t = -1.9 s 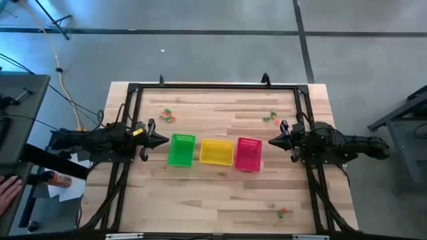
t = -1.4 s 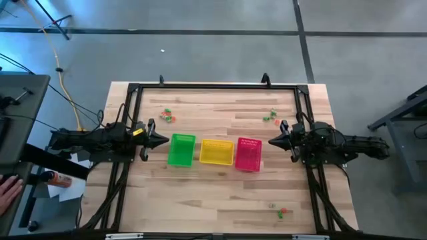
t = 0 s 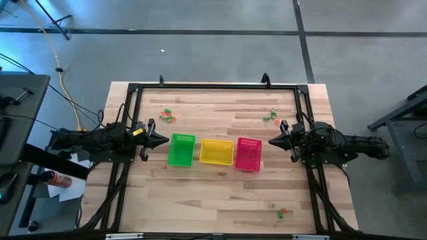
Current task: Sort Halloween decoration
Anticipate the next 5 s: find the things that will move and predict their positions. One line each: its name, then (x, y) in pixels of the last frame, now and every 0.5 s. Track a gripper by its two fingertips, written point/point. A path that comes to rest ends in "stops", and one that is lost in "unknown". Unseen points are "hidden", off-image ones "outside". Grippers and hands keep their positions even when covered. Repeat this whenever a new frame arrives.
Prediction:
robot's right gripper: (269, 142)/(269, 142) (269, 142)/(269, 142) (269, 142)/(269, 142) (285, 112)/(285, 112) (277, 101)/(280, 102) (278, 122)/(288, 120) (276, 120)/(283, 116) (273, 125)/(280, 121) stops

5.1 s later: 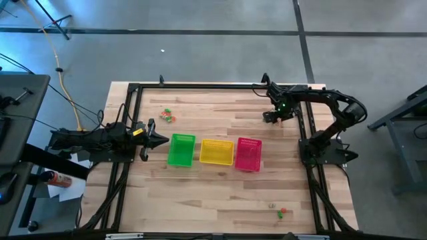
small orange pumpkin decoration: (277, 122) (277, 122) hidden hidden hidden (234, 119) hidden hidden hidden (244, 159) (244, 159)
robot's right gripper: (275, 124)/(282, 123) (277, 124)/(280, 123) (275, 119)/(278, 119) (267, 109)/(270, 108) (240, 112)/(240, 110) (234, 121)/(234, 118) (246, 148)/(247, 145) (247, 156)/(247, 152) (246, 157)/(247, 149) (249, 163)/(252, 154) (283, 206)/(285, 196)

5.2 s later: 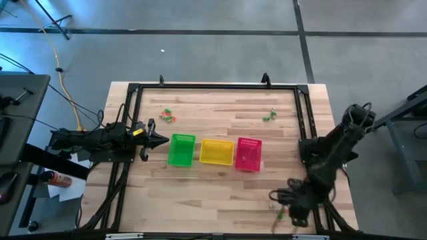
small orange pumpkin decoration: (284, 211) hidden hidden hidden hidden hidden hidden hidden (239, 161) (248, 140) (253, 133)
robot's right gripper: (291, 216)/(289, 204) (291, 216)/(285, 205) (288, 217)/(281, 206) (286, 215)/(280, 205) (284, 211)/(280, 206) (283, 210)/(281, 207) (285, 210)/(284, 206) (272, 194)/(271, 190) (233, 157)/(233, 153) (250, 135)/(250, 132) (251, 135)/(252, 131)

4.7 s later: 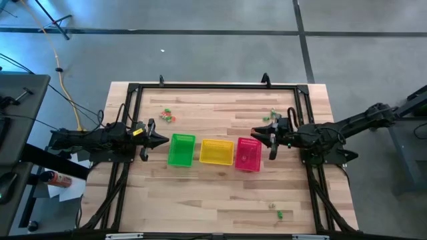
small orange pumpkin decoration: (252, 131) (253, 134) hidden hidden hidden hidden (248, 157) stops
robot's left gripper: (169, 141)/(169, 141) (169, 141)/(169, 141) (169, 141)/(169, 141) (169, 141)/(169, 141) (169, 141)/(169, 141) (164, 130)/(164, 130) (175, 110)/(176, 111) (171, 112)/(175, 117) (172, 118)/(170, 123) (174, 114)/(173, 120) (176, 113)/(174, 120)
robot's right gripper: (251, 133)/(252, 130) (254, 137)/(256, 134) (251, 150)/(252, 147) (249, 154)/(253, 149) (237, 148)/(242, 142) (255, 136)/(260, 130) (260, 125)/(265, 118) (261, 119)/(266, 113) (253, 119)/(259, 113) (249, 124)/(255, 118) (250, 123)/(255, 117)

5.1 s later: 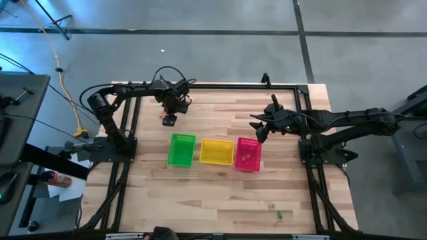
small orange pumpkin decoration: hidden hidden hidden hidden hidden hidden hidden hidden (222, 115) (224, 115) (234, 116)
robot's left gripper: (175, 113)/(173, 121) (174, 115)/(173, 123) (174, 114)/(172, 121) (174, 114)/(173, 120) (174, 114)/(173, 119) (174, 115)/(173, 118) (177, 109)/(176, 112) (194, 98)/(194, 100) (216, 109)/(215, 111) (226, 114)/(224, 117) (233, 114)/(232, 118)
robot's right gripper: (250, 123)/(255, 117) (250, 123)/(256, 117) (251, 121)/(257, 115) (251, 121)/(257, 115) (251, 121)/(257, 115) (251, 121)/(257, 115) (251, 119)/(257, 113) (249, 116)/(255, 111) (242, 107)/(246, 101) (241, 107)/(244, 100) (260, 95)/(263, 88)

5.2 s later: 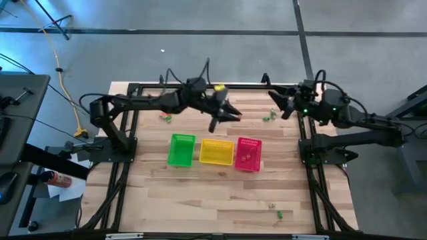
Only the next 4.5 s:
small orange pumpkin decoration: (240, 117) (256, 143) (264, 155) (260, 153) (255, 151) stops
robot's left gripper: (242, 117)/(241, 120) (259, 146)/(259, 150) (265, 154)/(265, 158) (264, 154)/(263, 157) (251, 148)/(251, 151) (250, 145)/(250, 153) (231, 113)/(233, 122) (198, 95)/(203, 103) (190, 95)/(195, 102) (156, 110)/(164, 113)
robot's right gripper: (269, 92)/(272, 86) (271, 98)/(275, 92) (271, 99)/(275, 93) (271, 99)/(275, 93) (271, 99)/(275, 93) (269, 99)/(274, 94) (269, 100)/(274, 94) (269, 101)/(274, 96) (269, 101)/(274, 96) (270, 97)/(276, 93)

